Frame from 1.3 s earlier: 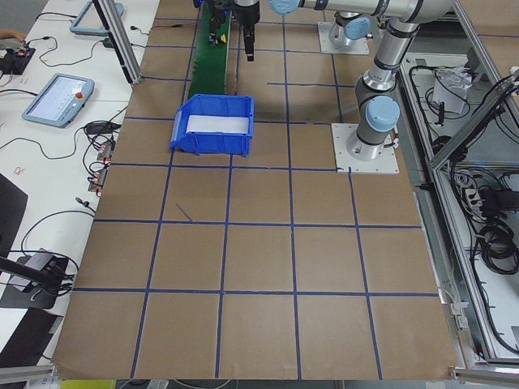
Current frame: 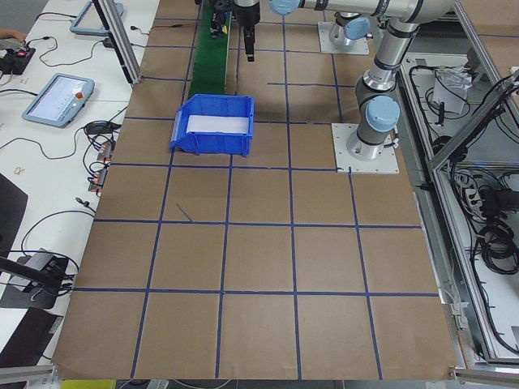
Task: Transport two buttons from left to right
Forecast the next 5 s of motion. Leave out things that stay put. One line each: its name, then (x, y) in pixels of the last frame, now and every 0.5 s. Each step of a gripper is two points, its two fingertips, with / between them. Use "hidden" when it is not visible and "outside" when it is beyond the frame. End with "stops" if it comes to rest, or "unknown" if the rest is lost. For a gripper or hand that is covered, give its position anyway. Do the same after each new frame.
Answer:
robot's right gripper: (217, 34)/(219, 30) outside outside outside outside outside outside outside outside outside outside

